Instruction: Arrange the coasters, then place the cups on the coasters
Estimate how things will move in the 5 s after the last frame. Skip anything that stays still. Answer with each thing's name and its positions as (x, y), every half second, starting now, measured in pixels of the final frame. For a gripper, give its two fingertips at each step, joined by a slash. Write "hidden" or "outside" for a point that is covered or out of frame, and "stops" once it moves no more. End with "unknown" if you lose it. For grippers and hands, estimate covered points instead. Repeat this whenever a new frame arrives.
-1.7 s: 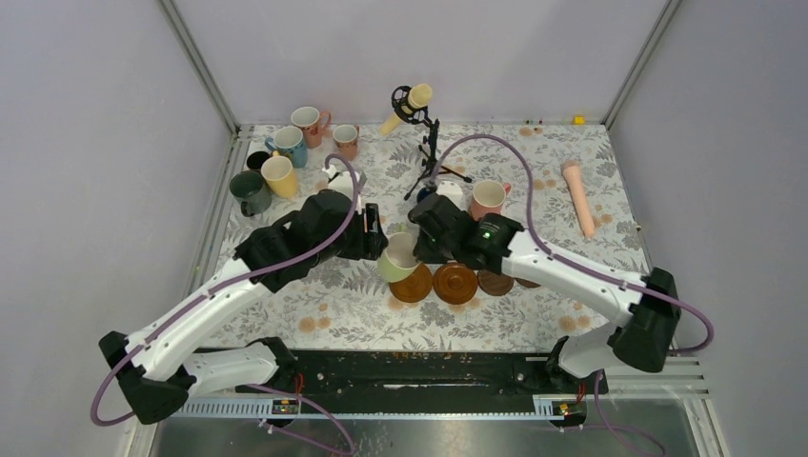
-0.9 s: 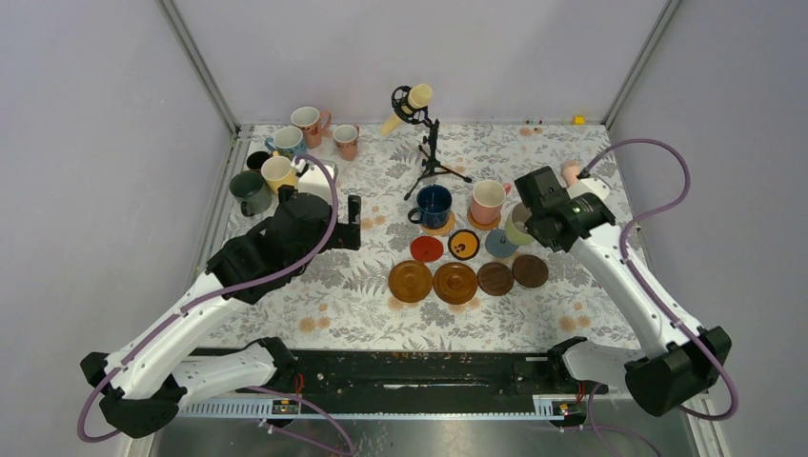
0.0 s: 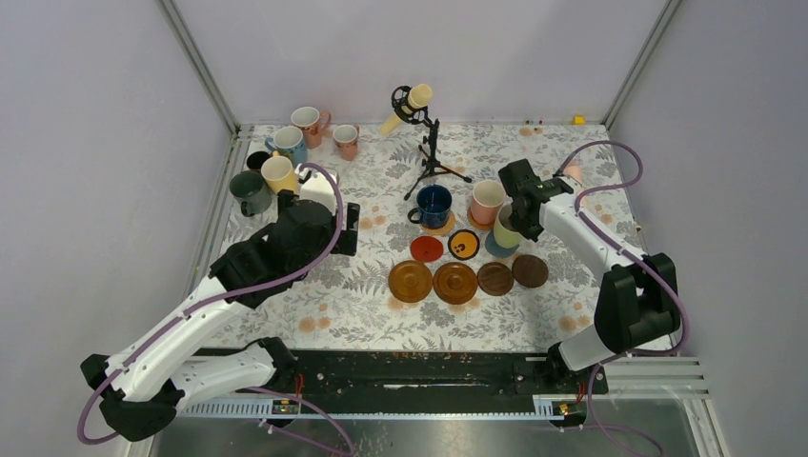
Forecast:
robot's left gripper: (309, 217)/(352, 226) (309, 217)/(352, 225) (308, 217)/(352, 225) (307, 217)/(351, 225) (306, 217)/(350, 225) (295, 207)/(335, 203) (306, 150)/(331, 137) (327, 148)/(342, 137) (330, 144)/(342, 133) (332, 146)/(340, 140) (332, 145)/(334, 144)
robot's right gripper: (529, 232)/(529, 232) (527, 233)/(527, 233) (526, 233)/(526, 233) (524, 233)/(526, 235) (522, 223)/(532, 233) (514, 209)/(543, 224) (511, 222)/(545, 232) (503, 227)/(536, 234) stops

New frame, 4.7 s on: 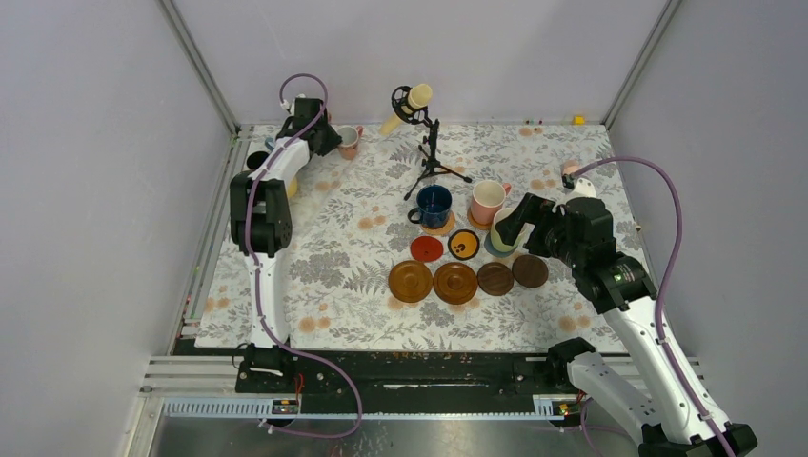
small pink cup: (348, 141) (340, 129) (348, 142) (373, 182) (380, 206) (388, 229) (398, 241) (416, 244) (454, 241) (467, 239) (463, 236)
robot's left gripper: (334, 145)/(339, 141) (327, 139)/(329, 138) (321, 145)/(323, 143) (353, 189)/(355, 189) (374, 229)/(376, 229) (375, 236)/(377, 235) (379, 239)/(381, 238) (373, 235)/(391, 232) (332, 213)/(371, 215) (307, 210)/(349, 214) (306, 212)/(348, 215)
robot's right gripper: (498, 224)/(531, 233) (499, 224)/(532, 233) (500, 231)/(530, 242) (485, 239)/(507, 251) (426, 233)/(449, 240) (389, 232)/(412, 237) (407, 239)/(409, 239) (419, 244)/(419, 244) (475, 240)/(475, 240) (488, 239)/(488, 239) (479, 233)/(479, 233)

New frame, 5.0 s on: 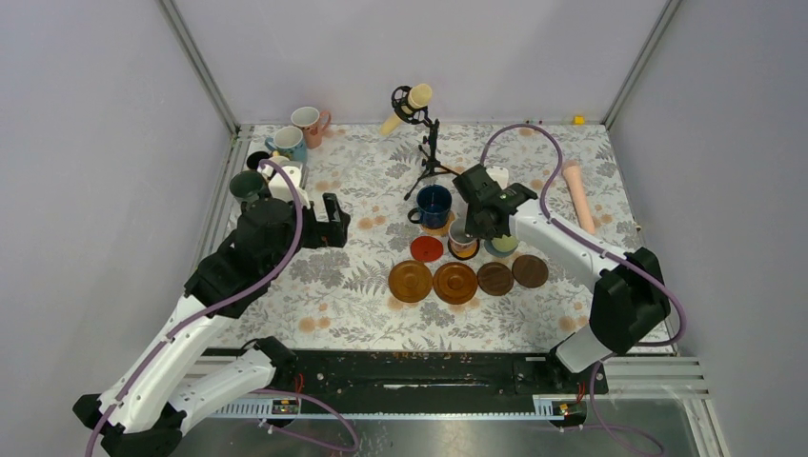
robot's left gripper: (306, 212)/(348, 215) (306, 212)/(348, 215) (306, 212)/(347, 215) (306, 212)/(347, 215) (305, 212)/(347, 215) (305, 212)/(347, 215) (302, 211)/(345, 212) (284, 180)/(321, 169) (283, 131)/(307, 121) (287, 115)/(306, 106) (287, 118)/(300, 110)
robot's right gripper: (478, 233)/(478, 233) (476, 231)/(476, 231) (476, 230)/(476, 230) (478, 229)/(478, 229) (478, 231)/(478, 231) (476, 230)/(482, 230) (474, 212)/(485, 213) (472, 228)/(507, 232) (468, 236)/(501, 238) (460, 241)/(493, 244) (457, 238)/(489, 242)

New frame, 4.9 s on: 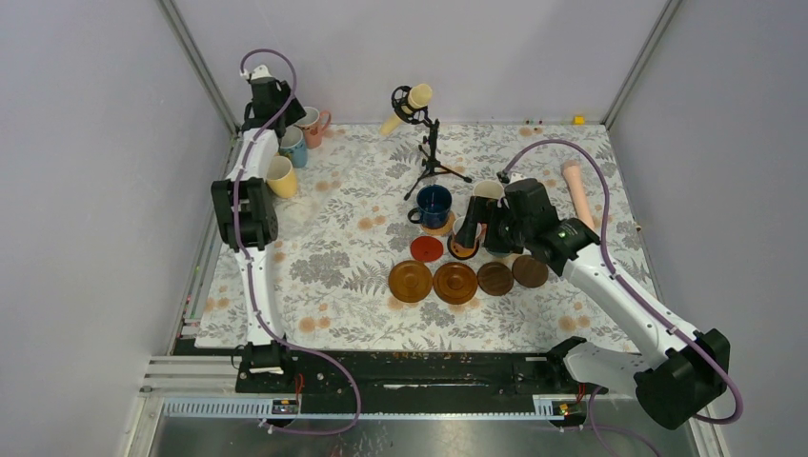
tall pink patterned mug: (309, 126) (311, 126) (313, 125) (313, 125) (314, 125) (319, 128) (334, 132) (340, 140) (337, 158) (354, 214) (373, 242)
robot's left gripper: (285, 116)/(299, 108) (290, 118)/(298, 113) (294, 118)/(301, 112) (292, 118)/(298, 114) (294, 118)/(297, 116) (299, 119)/(300, 119) (313, 124)/(314, 123) (319, 124)/(320, 123) (315, 149)/(316, 149) (333, 199)/(334, 198) (345, 235)/(345, 235)
robot's right gripper: (457, 238)/(489, 242) (454, 233)/(487, 237) (454, 232)/(486, 237) (453, 229)/(486, 233) (453, 228)/(486, 232) (452, 227)/(485, 231) (456, 226)/(489, 230) (466, 232)/(499, 235) (471, 241)/(505, 243) (477, 250)/(510, 253) (480, 255)/(512, 259)

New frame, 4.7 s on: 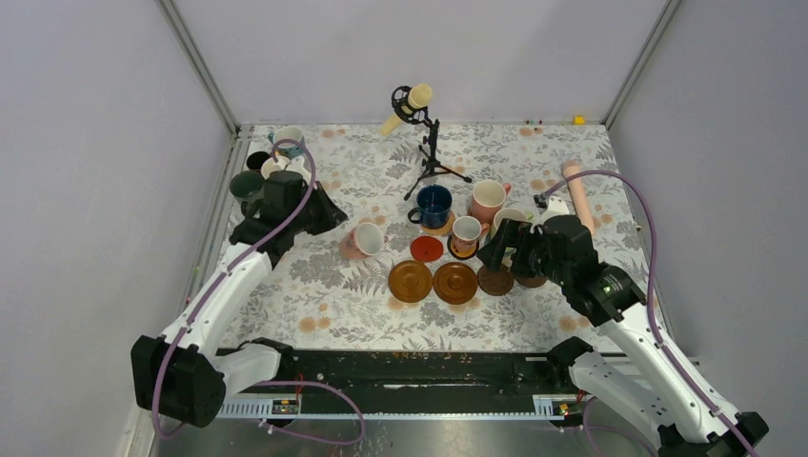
tall pink patterned mug: (362, 241) (382, 243) (385, 244) (384, 244) (383, 244) (390, 239) (401, 227) (432, 239) stops
robot's left gripper: (344, 215)/(345, 215) (339, 239)/(348, 236) (322, 228)/(342, 225) (313, 236)/(334, 235) (316, 238)/(336, 237) (310, 237)/(333, 236) stops
robot's right gripper: (479, 252)/(511, 255) (477, 256)/(505, 261) (416, 250)/(437, 251) (391, 243)/(410, 242) (386, 241)/(393, 240) (386, 238)/(386, 238) (397, 222)/(397, 222) (421, 231)/(421, 231) stops

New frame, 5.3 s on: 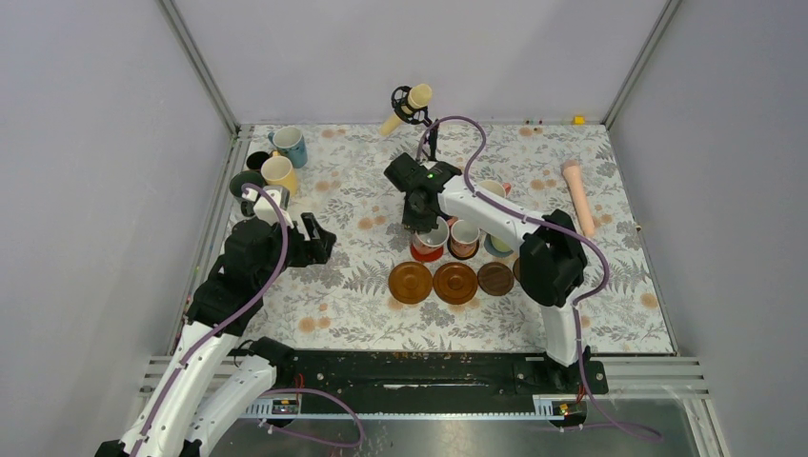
robot's right gripper: (415, 231)/(418, 231) (412, 227)/(418, 228) (404, 224)/(421, 222) (429, 219)/(443, 218) (429, 221)/(440, 220) (433, 223)/(439, 223) (435, 224)/(436, 224) (438, 225)/(439, 225) (439, 225)/(440, 225) (440, 224)/(441, 224) (439, 220)/(446, 219)

